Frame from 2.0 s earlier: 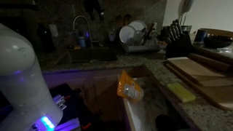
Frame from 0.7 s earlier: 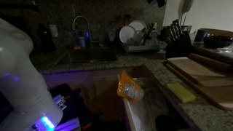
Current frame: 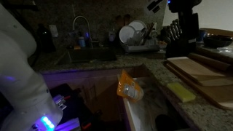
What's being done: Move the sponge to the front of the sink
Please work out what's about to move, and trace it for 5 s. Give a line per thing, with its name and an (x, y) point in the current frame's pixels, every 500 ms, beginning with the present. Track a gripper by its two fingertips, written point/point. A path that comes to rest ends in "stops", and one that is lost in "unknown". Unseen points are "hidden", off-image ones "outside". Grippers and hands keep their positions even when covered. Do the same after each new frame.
gripper: (194, 48)/(187, 38) (193, 53)/(192, 43) (200, 73)/(209, 63) (184, 77)/(197, 71) (181, 83)/(195, 79) (177, 82)/(187, 77) (178, 86)/(191, 82) (176, 92)/(189, 90) (176, 93)/(190, 93) (180, 95)/(193, 93) (178, 98)/(191, 97)

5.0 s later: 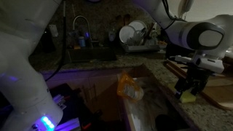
yellow sponge: (182, 92) (183, 92) (183, 92) (173, 77) (163, 63) (154, 61) (145, 61) (134, 61) (114, 63) (98, 65) (94, 64)
gripper: (178, 98)/(191, 97) (183, 98)/(191, 97) (186, 98)/(190, 98) (184, 87)/(187, 87) (170, 66)/(172, 66) (154, 58)/(155, 57) (146, 62)/(146, 61) (146, 63)/(146, 62) (123, 63)/(122, 63) (102, 65)/(101, 65) (100, 64)/(99, 64)

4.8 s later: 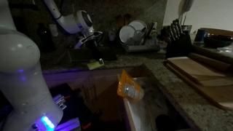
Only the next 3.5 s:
yellow sponge: (95, 65) (91, 63) (88, 66) (91, 65) (93, 64) (95, 64) stops
gripper: (101, 64)/(100, 64) (97, 62)/(95, 62) (94, 66)/(92, 66) (94, 63)/(92, 63) (96, 61)/(94, 62) (102, 61)/(95, 62) (104, 61)/(96, 60) (103, 54)/(97, 53)

